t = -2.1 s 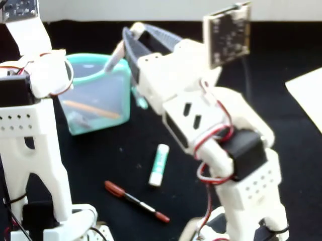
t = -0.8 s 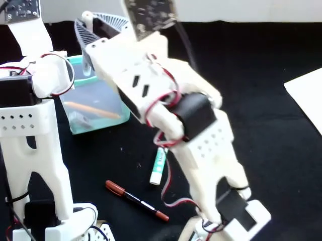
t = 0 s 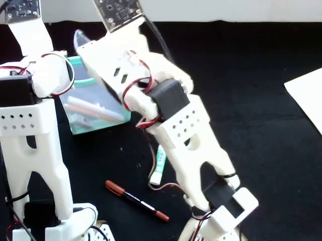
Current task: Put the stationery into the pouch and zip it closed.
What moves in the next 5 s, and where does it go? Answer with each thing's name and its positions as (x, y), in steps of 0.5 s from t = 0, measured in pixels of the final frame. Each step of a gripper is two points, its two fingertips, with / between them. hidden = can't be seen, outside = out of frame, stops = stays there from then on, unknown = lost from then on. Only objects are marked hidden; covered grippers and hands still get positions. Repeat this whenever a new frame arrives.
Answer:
green and white glue stick: (159, 165) (159, 165) (158, 165) (155, 165) (155, 165) (155, 165) (154, 165) (139, 114) (117, 55) (83, 37) (88, 56)
right gripper: (78, 31)/(107, 33) (177, 66)/(201, 64) (154, 134)/(173, 130) (151, 151)/(169, 148) (145, 147)/(165, 145) (146, 161)/(165, 159) (147, 165)/(161, 164) (131, 114)/(146, 108) (106, 58)/(123, 47) (72, 38)/(89, 30) (78, 55)/(95, 49)

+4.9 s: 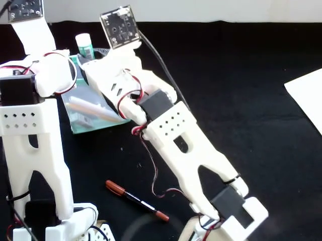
translucent mint zipper pouch: (96, 93) (97, 93) (97, 93) (96, 92) (91, 89) (90, 87) (90, 87) (90, 87) (90, 88) (94, 88) (100, 89)
green and white glue stick: (87, 55) (92, 69) (105, 108) (104, 107) (101, 103) (100, 101) (100, 101) (100, 101) (101, 102) (104, 104) (107, 107)
brown-capped marker: (137, 201) (137, 201) (137, 201) (137, 201) (137, 201) (137, 201) (137, 201) (139, 199) (157, 146) (164, 54) (115, 25)
left gripper: (66, 76)/(64, 74) (68, 75)/(66, 74) (68, 75)/(66, 74) (65, 74)/(63, 72) (56, 70)/(54, 68) (53, 67)/(51, 66) (53, 67)/(51, 66) (53, 67)/(51, 66) (54, 67)/(52, 66) (62, 69)/(60, 68) (70, 72)/(68, 70)
right gripper: (78, 55)/(94, 49) (83, 54)/(104, 46) (124, 50)/(146, 48) (206, 96)/(226, 92) (159, 158)/(174, 149) (132, 202)/(142, 189) (133, 205)/(140, 196) (138, 201)/(142, 197) (155, 149)/(160, 146) (159, 58)/(167, 56) (106, 27)/(117, 23)

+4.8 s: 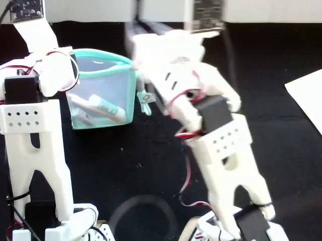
brown-capped marker: (138, 23) (80, 29) (75, 27) (79, 37) (86, 43) (98, 51) (104, 61) (104, 85) (105, 95) stops
right gripper: (129, 24)/(140, 21) (72, 31)/(83, 27) (67, 25)/(78, 20) (74, 38)/(84, 34) (82, 51)/(92, 47) (93, 58)/(103, 54) (105, 57)/(118, 53) (149, 33)/(168, 36) (171, 70)/(191, 70) (157, 122)/(176, 116) (144, 119)/(162, 110)

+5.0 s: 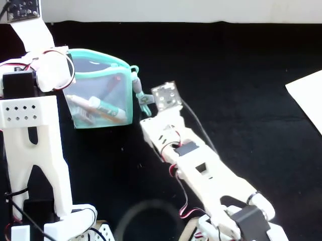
translucent mint zipper pouch: (98, 89) (98, 89) (98, 89) (98, 89) (98, 89) (104, 88) (138, 89) (158, 95) (171, 104) (178, 109) (176, 108)
white pen: (95, 108) (95, 108) (95, 108) (95, 108) (95, 108) (100, 107) (132, 107) (146, 112) (161, 122) (170, 127) (169, 126)
green and white glue stick: (107, 108) (107, 108) (107, 108) (107, 108) (107, 108) (112, 108) (144, 110) (157, 115) (171, 125) (180, 132) (180, 131)
brown-capped marker: (104, 94) (104, 94) (104, 94) (104, 94) (104, 94) (109, 95) (141, 97) (160, 103) (172, 114) (178, 121) (178, 120)
orange pencil: (96, 109) (96, 109) (96, 109) (96, 109) (96, 109) (100, 109) (132, 109) (146, 114) (161, 123) (170, 128) (169, 127)
small white eraser: (83, 115) (83, 115) (83, 115) (83, 115) (83, 115) (87, 114) (119, 111) (133, 110) (147, 117) (156, 123) (155, 123)
left gripper: (67, 71)/(65, 69) (67, 71)/(65, 69) (67, 71)/(65, 69) (67, 71)/(65, 69) (67, 71)/(65, 69) (74, 70)/(72, 69) (110, 69)/(108, 68) (139, 75)/(137, 73) (156, 87)/(149, 84) (161, 97)/(149, 93) (153, 102)/(138, 98)
right gripper: (144, 119)/(162, 110) (139, 115)/(153, 107) (147, 114)/(155, 109) (171, 98)/(177, 95) (197, 51)/(204, 49) (197, 17)/(207, 13) (209, 19)/(218, 15) (209, 23)/(218, 19) (211, 23)/(220, 18) (212, 22)/(221, 16) (211, 20)/(220, 14)

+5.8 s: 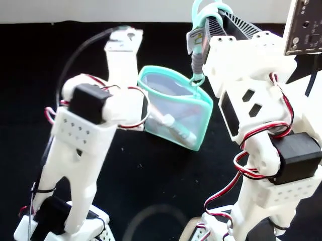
translucent mint zipper pouch: (174, 106) (177, 105) (174, 108) (162, 114) (158, 144) (155, 155) (143, 155) (136, 137) (137, 126) (136, 123) (153, 158)
white pen: (168, 124) (170, 123) (168, 124) hidden hidden hidden (144, 168) (139, 153) (138, 143) (137, 140) (149, 157)
green and white glue stick: (180, 129) (181, 128) (178, 132) hidden hidden hidden (136, 173) (128, 155) (127, 141) (128, 136) hidden
brown-capped marker: (177, 118) (179, 116) (176, 121) hidden hidden hidden (145, 172) (135, 155) (133, 141) (132, 137) hidden
orange pencil: (168, 125) (170, 125) (168, 126) hidden hidden hidden (148, 173) (143, 157) (141, 147) (139, 143) (153, 155)
small white eraser: (154, 123) (155, 123) (155, 123) hidden hidden hidden (161, 162) (160, 160) (159, 158) (157, 157) hidden
left gripper: (141, 111)/(121, 107) (153, 106)/(136, 102) (144, 103)/(128, 101) (139, 102)/(123, 101) (131, 101)/(115, 100) (116, 104)/(98, 104) (102, 128)/(79, 131) (87, 151)/(61, 154) (89, 156)/(62, 157) (93, 156)/(67, 156) (97, 157)/(73, 157)
right gripper: (210, 17)/(219, 10) (210, 16)/(219, 9) (192, 24)/(201, 17) (179, 28)/(189, 18) (176, 39)/(185, 27) (175, 50)/(184, 41) (167, 54)/(177, 47) (175, 51)/(185, 45) (157, 72)/(167, 66) (139, 92)/(148, 85) (165, 89)/(174, 79)

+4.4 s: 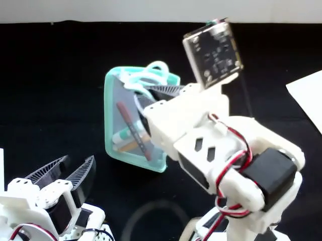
translucent mint zipper pouch: (139, 118) (148, 151) (158, 163) (154, 165) (146, 172) (146, 172) (126, 167) (130, 158) (130, 157) (129, 158) (128, 159)
white pen: (139, 137) (146, 153) hidden hidden (148, 163) (148, 163) (134, 172) (135, 162) (134, 161) (133, 162) (132, 163)
green and white glue stick: (128, 132) hidden hidden hidden hidden hidden (129, 187) (127, 170) (125, 168) (123, 169) (122, 170)
brown-capped marker: (134, 131) hidden hidden hidden hidden hidden (134, 181) (131, 175) (130, 175) stops
orange pencil: (140, 141) (149, 153) (157, 155) (157, 156) (154, 161) (154, 161) (141, 175) (139, 167) stops
small white eraser: (157, 157) hidden hidden hidden hidden hidden (151, 167) (155, 166) stops
left gripper: (93, 156)/(67, 156) (96, 157)/(71, 156) (102, 159)/(78, 158) (105, 160)/(80, 158) (105, 160)/(81, 158) (97, 163)/(71, 159) (118, 182)/(96, 170) (116, 186)/(94, 174) (112, 183)/(89, 171) (107, 178)/(84, 166) (105, 175)/(81, 164)
right gripper: (137, 94)/(146, 87) (159, 89)/(168, 80) (171, 85)/(181, 75) (165, 82)/(175, 72) (155, 81)/(164, 73) (155, 81)/(164, 73) (142, 75)/(151, 68) (153, 77)/(161, 69) stops

